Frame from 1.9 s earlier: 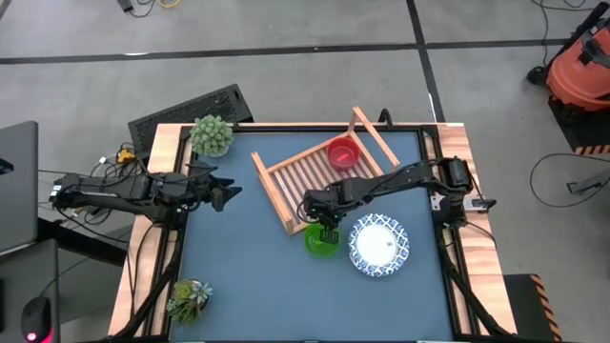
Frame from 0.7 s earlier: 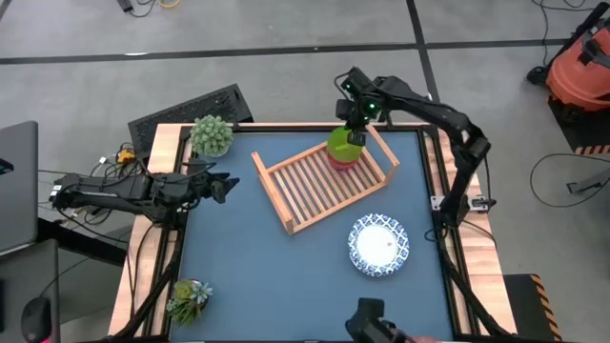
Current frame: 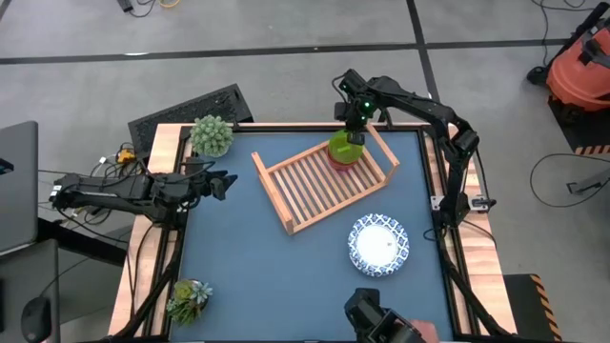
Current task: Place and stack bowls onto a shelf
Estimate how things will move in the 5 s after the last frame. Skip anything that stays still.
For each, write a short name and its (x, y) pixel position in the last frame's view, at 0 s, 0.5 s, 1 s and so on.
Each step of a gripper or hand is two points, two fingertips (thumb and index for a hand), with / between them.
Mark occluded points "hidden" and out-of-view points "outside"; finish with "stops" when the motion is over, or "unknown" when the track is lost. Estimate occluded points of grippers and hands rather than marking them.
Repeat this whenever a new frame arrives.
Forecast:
human hand: (397, 333)/(404, 323) (397, 333)/(404, 324) (388, 329)/(384, 318) (389, 329)/(385, 319) (389, 332)/(384, 322) outside outside outside outside outside outside
robot's right gripper: (344, 132)/(344, 131) (344, 135)/(344, 131) (340, 129)/(341, 121) (342, 132)/(342, 132) (340, 131)/(341, 129) (361, 173)/(362, 171) (385, 218)/(386, 216) (388, 225)/(394, 218) (390, 222)/(393, 218) (396, 225)/(405, 220) (401, 245)/(411, 241)

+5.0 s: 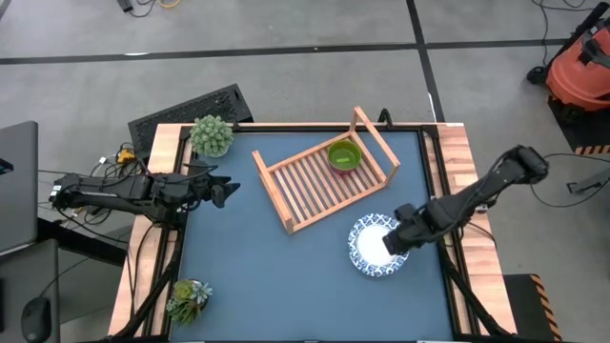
blue and white patterned plate: (378, 245) (378, 245) (379, 245) (380, 246) (367, 226) (332, 187) (310, 177) (304, 184) stops
robot's right gripper: (401, 245)/(411, 241) (401, 248)/(411, 245) (403, 246)/(408, 245) (408, 244)/(408, 244) (395, 227)/(395, 227) (358, 177)/(358, 177) (330, 177)/(331, 177) (326, 184)/(326, 184) (322, 182)/(326, 181) (327, 178)/(334, 176) (385, 211)/(393, 207)

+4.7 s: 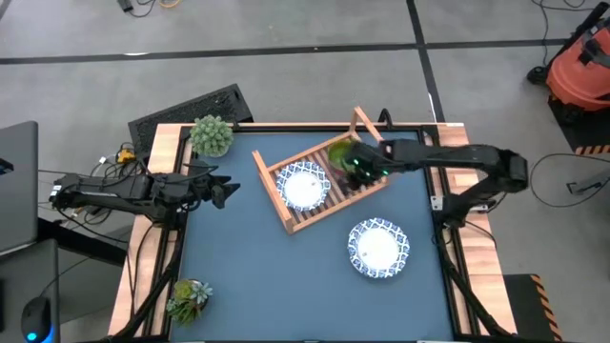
blue and white patterned plate: (378, 248) (378, 248) (378, 248) (378, 248) (374, 249) (373, 251) (373, 252) (371, 249) (360, 230) (349, 212) (326, 192)
robot's right gripper: (345, 185)/(352, 182) (395, 223)/(405, 219) (405, 253)/(418, 252) (398, 261)/(412, 260) (392, 261)/(404, 261) (401, 253)/(411, 253) (397, 252)/(407, 251) (401, 251)/(402, 251) (401, 252)/(401, 252) (391, 223)/(391, 223) (348, 174)/(348, 174)

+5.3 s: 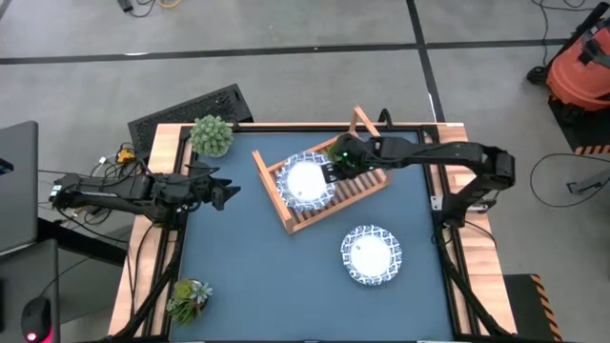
robot's right gripper: (332, 173)/(332, 173) (321, 176)/(321, 176) (327, 171)/(327, 171) (323, 171)/(325, 170) (316, 170)/(321, 167) (353, 182)/(361, 177) (368, 230)/(375, 223) (341, 256)/(348, 249) (344, 253)/(352, 247) (345, 247)/(353, 243) (344, 247)/(352, 242)

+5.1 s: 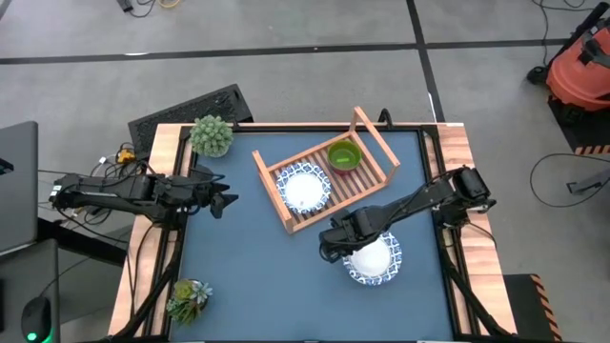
blue and white patterned plate: (372, 255) (372, 255) (372, 255) (370, 251) (367, 246) (347, 216) (322, 179) (311, 176) (302, 181) stops
robot's right gripper: (344, 247)/(352, 242) (344, 246)/(352, 242) (342, 249)/(350, 245) (348, 248)/(350, 247) (347, 248)/(347, 248) (338, 217)/(338, 217) (329, 194)/(329, 194) (318, 193)/(318, 193) (312, 198)/(312, 198) (311, 202)/(310, 201) (311, 205)/(310, 202)

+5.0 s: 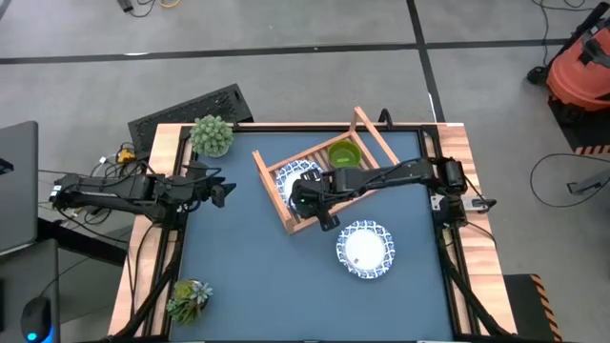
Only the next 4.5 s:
blue and white patterned plate: (365, 250) (365, 250) (365, 250) (365, 250) (365, 250) (365, 250) (364, 248) (347, 228) (326, 183) (319, 152)
robot's right gripper: (311, 205)/(310, 202) (340, 228)/(340, 225) (350, 260)/(352, 256) (343, 266)/(349, 254) (341, 270)/(347, 260) (343, 268)/(348, 258) (346, 265)/(346, 265) (348, 256)/(348, 255) (333, 200)/(333, 200) (320, 181)/(320, 181)

